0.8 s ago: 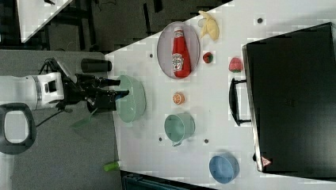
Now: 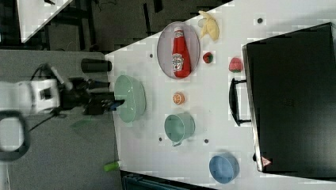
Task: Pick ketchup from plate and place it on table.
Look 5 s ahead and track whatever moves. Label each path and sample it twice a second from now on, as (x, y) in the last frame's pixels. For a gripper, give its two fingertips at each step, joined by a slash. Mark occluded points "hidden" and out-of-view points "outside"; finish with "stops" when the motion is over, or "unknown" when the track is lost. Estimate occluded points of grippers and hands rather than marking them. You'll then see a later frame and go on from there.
red ketchup bottle: (181, 54) (181, 54) (181, 54) (181, 54) (180, 52) (179, 49) (163, 47) (146, 46) (148, 55) (170, 77) (191, 97)
black robot gripper: (110, 85)/(124, 101) (154, 85)/(163, 90) (171, 75)/(179, 77) (178, 62)/(186, 64) (181, 57)/(189, 59) (182, 54)/(190, 56) (169, 54)/(176, 55) (153, 54)/(160, 55) (155, 64)/(162, 65) (176, 86)/(183, 87) (195, 106)/(203, 107)

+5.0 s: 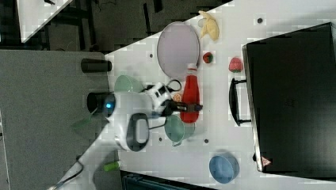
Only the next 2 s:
red ketchup bottle: (191, 97) (198, 100) (205, 103) stops
black robot gripper: (195, 107)/(203, 108) (194, 101)/(202, 102) (189, 96)/(198, 96) (152, 91)/(162, 92) (114, 86)/(126, 87)

